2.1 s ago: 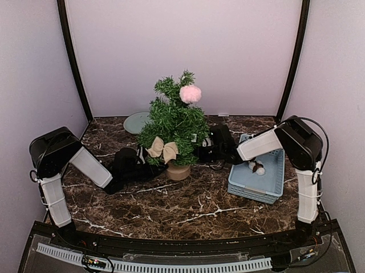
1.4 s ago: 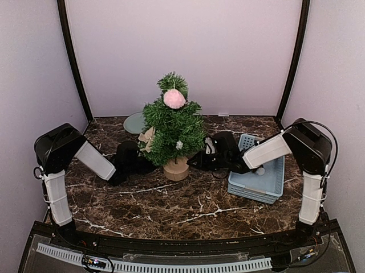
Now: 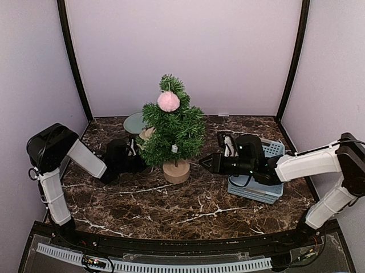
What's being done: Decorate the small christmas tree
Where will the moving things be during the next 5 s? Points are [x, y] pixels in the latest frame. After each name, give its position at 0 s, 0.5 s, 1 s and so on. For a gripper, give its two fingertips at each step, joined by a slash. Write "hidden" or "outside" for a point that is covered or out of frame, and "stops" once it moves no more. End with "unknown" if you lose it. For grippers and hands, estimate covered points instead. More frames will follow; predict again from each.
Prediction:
robot's left gripper: [153, 161]/[159, 157] [156, 164]/[163, 160] [160, 169]/[167, 164] stops
robot's right gripper: [199, 162]/[204, 163] [204, 146]/[210, 146] [195, 147]/[201, 147] [196, 150]/[198, 150] [196, 161]/[200, 160] [191, 150]/[196, 150] [191, 152]/[198, 152] [195, 151]/[195, 151] [194, 156]/[194, 156] [192, 159]/[192, 159] [195, 163]/[198, 163]

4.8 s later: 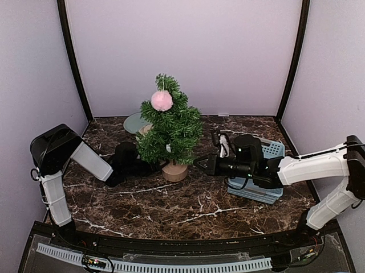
copper ball ornament: hidden hidden hidden [250, 156] [250, 156] [250, 156] [250, 156] [250, 152] [247, 134] [221, 131] [201, 132]
robot's left gripper: [161, 166]/[169, 162] [158, 165]/[166, 161] [146, 164]/[156, 158] [136, 159]/[146, 154] [132, 157]/[143, 153] [132, 158]/[143, 153] [131, 156]/[142, 152] [129, 152]/[140, 148] [119, 136]/[128, 136] [133, 133]/[139, 140] [165, 134]/[171, 147]
robot's right gripper: [194, 162]/[196, 162] [198, 161]/[203, 162] [227, 149]/[236, 150] [252, 152]/[262, 153] [250, 153]/[260, 154] [247, 153]/[257, 154] [246, 154]/[256, 155] [247, 152]/[255, 153] [245, 131]/[252, 133] [219, 129]/[226, 131] [198, 132]/[205, 132]

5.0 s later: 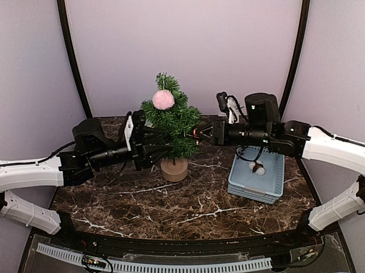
copper ball ornament: [200, 133] [189, 138] [187, 137] [185, 136] [184, 136] [184, 135] [183, 138] [177, 151] [170, 155] [167, 157] [171, 147]
robot's left gripper: [166, 133]/[172, 148] [174, 135]/[180, 150] [177, 140]/[181, 149] [178, 140]/[181, 147] [180, 142]/[182, 146] [181, 141]/[182, 142] [175, 133]/[175, 133] [173, 131]/[173, 132] [171, 127]/[171, 128] stops
robot's right gripper: [197, 132]/[204, 133] [186, 138]/[194, 138] [183, 137]/[191, 136] [182, 137]/[190, 136] [181, 137]/[189, 136] [181, 136]/[189, 136] [182, 135]/[190, 135] [182, 136]/[194, 136] [192, 150]/[204, 141] [180, 165]/[190, 145] [171, 170]/[180, 148]

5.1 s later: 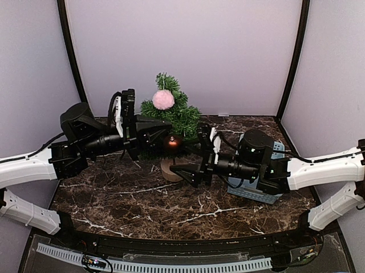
copper ball ornament: [173, 143] [173, 151] [170, 148] [166, 145] [166, 142] [173, 142] [181, 155] [182, 155] [183, 147] stops
robot's left gripper: [171, 124]/[171, 125] [171, 124]/[171, 124] [170, 123]/[170, 123] [165, 122]/[165, 123] [156, 113]/[157, 114] [165, 123]/[166, 124] [171, 135]/[172, 136] [171, 141]/[171, 141] [174, 130]/[174, 130] [173, 125]/[173, 125] [173, 127]/[174, 127]
robot's right gripper: [170, 168]/[179, 146] [167, 164]/[175, 144] [167, 158]/[173, 145] [160, 149]/[166, 138] [159, 146]/[167, 138] [168, 148]/[175, 141] [176, 162]/[182, 155] [176, 163]/[183, 157] [178, 152]/[185, 146] stops

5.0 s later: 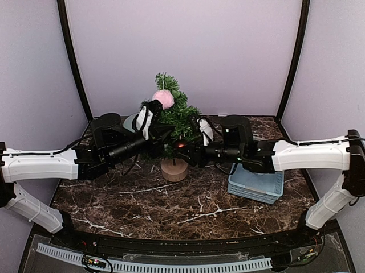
copper ball ornament: [181, 146] [180, 144] [179, 144] [179, 146] [178, 147] [183, 148] [187, 149] [188, 151] stops
robot's left gripper: [173, 127]/[174, 127] [172, 128]/[173, 128] [170, 128]/[171, 128] [172, 129]/[172, 130] [172, 130]/[173, 130] [165, 126]/[170, 130] [155, 130]/[163, 137] [142, 133]/[152, 141] [124, 146]/[132, 148] [132, 167]/[137, 165] [145, 174]/[150, 172]
robot's right gripper: [176, 151]/[183, 146] [175, 150]/[182, 145] [175, 148]/[182, 143] [174, 152]/[182, 148] [174, 153]/[182, 148] [173, 155]/[184, 149] [176, 156]/[189, 148] [183, 164]/[195, 155] [206, 161]/[217, 157] [211, 155]/[220, 157] [195, 148]/[202, 151]

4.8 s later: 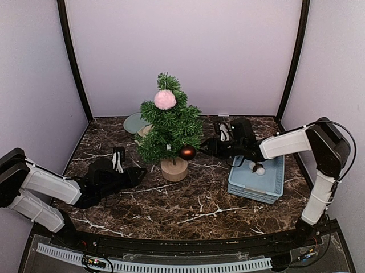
small green Christmas tree: [171, 129] [171, 129] [171, 129] [170, 129] [170, 128] [169, 127] [167, 126] [167, 125] [166, 125] stops
copper ball ornament: [188, 152] [188, 152] [188, 152] [187, 153] [178, 153] [156, 149] [139, 138] [131, 130] [129, 133] stops
robot's left gripper: [141, 172]/[146, 170] [150, 171]/[155, 170] [154, 172]/[159, 170] [159, 172]/[163, 171] [160, 171]/[163, 170] [156, 164]/[159, 163] [155, 159]/[158, 158] [162, 157]/[165, 156] [158, 159]/[163, 157] [151, 161]/[157, 158] [158, 157]/[161, 156]
robot's right gripper: [198, 148]/[206, 151] [187, 152]/[194, 155] [182, 157]/[189, 159] [181, 157]/[185, 159] [183, 159]/[186, 160] [183, 162]/[187, 164] [180, 168]/[183, 169] [173, 177]/[176, 178] [177, 174]/[182, 176] [181, 175]/[186, 177] [185, 168]/[190, 170]

